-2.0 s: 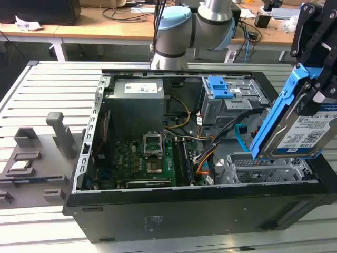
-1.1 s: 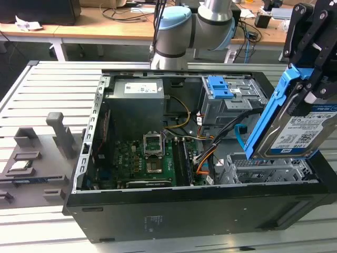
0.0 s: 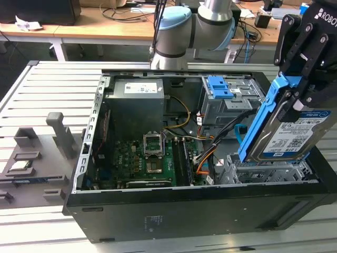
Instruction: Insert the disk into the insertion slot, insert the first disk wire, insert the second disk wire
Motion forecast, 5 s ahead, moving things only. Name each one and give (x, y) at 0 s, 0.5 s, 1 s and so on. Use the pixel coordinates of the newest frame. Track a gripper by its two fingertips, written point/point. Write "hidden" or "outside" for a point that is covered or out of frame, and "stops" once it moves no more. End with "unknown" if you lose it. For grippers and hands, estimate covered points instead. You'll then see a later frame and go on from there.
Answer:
hard disk in blue caddy: (285, 122) (282, 118) (281, 119) (280, 121) (278, 125) (276, 127) (275, 129) (274, 132) (273, 134) (272, 136) (270, 138)
black Robotiq gripper: (286, 120)/(281, 108) (281, 115)/(276, 104) (280, 117)/(275, 106) (279, 119)/(274, 108) (276, 123)/(272, 111) (275, 125)/(271, 114) (274, 127)/(269, 116) (272, 130)/(268, 118) (271, 132)/(267, 121) (269, 134)/(265, 123) (268, 137)/(264, 126)

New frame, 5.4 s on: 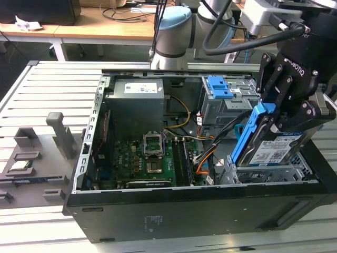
hard disk in blue caddy: (270, 140) (269, 142) (267, 144) (266, 146) (264, 151) (255, 169) (251, 177) stops
black Robotiq gripper: (266, 139)/(263, 128) (266, 141)/(262, 130) (264, 143)/(260, 132) (263, 144)/(260, 133) (262, 145)/(259, 135) (260, 142)/(258, 136) (259, 141)/(258, 137) (259, 140)/(258, 137) (260, 140)/(259, 138) (267, 141)/(266, 138) (264, 135)/(263, 132)

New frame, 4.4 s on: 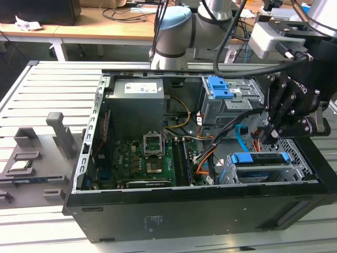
red and black power cable: (256, 139) (256, 139) (256, 139) (256, 139) (256, 139) (256, 139) (256, 139) (256, 139) (256, 140) (259, 142) (262, 145)
black Robotiq gripper: (267, 142)/(267, 140) (265, 136)/(264, 133) (263, 132)/(262, 130) (262, 132)/(261, 129) (264, 135)/(259, 126) (264, 137)/(258, 126) (263, 138)/(258, 128) (261, 136)/(259, 130) (260, 135)/(259, 132) (267, 142)/(266, 139) (270, 148)/(269, 145)

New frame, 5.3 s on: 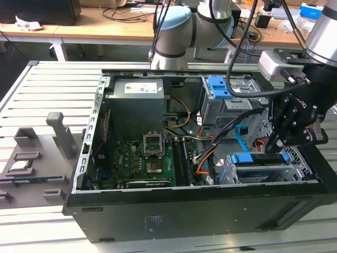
black Robotiq gripper: (272, 151)/(271, 148) (272, 152)/(271, 149) (273, 154)/(272, 150) (273, 155)/(272, 152) (274, 155)/(273, 152) (274, 155)/(273, 152) (274, 155)/(273, 152) (274, 154)/(273, 151) (276, 150)/(275, 147) (278, 147)/(277, 143) (280, 143)/(279, 140)

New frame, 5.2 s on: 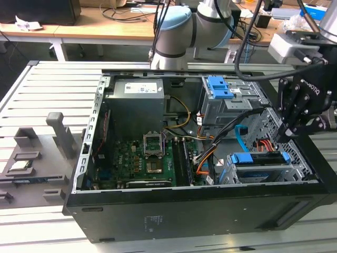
black Robotiq gripper: (281, 141)/(280, 138) (284, 137)/(283, 134) (286, 133)/(285, 130) (283, 131)/(282, 127) (273, 133)/(271, 127) (263, 134)/(260, 127) (250, 134)/(247, 126) (243, 134)/(241, 127) (242, 135)/(240, 131) (242, 138)/(241, 134) (244, 141)/(243, 137)

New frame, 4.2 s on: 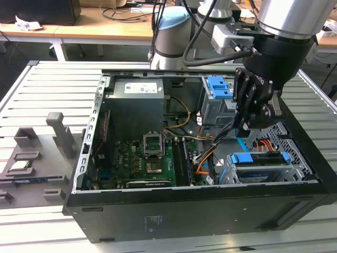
blue SATA cable: (241, 137) (241, 138) (242, 138) (243, 139) (246, 140) (249, 141) stops
black Robotiq gripper: (241, 136)/(240, 132) (243, 139)/(242, 135) (244, 142)/(243, 139) (246, 145)/(245, 142) (253, 149)/(252, 146) (260, 154)/(259, 151) (264, 157)/(263, 154) (264, 157)/(263, 153) (263, 155)/(262, 152) (264, 155)/(263, 152) (265, 152)/(264, 149)

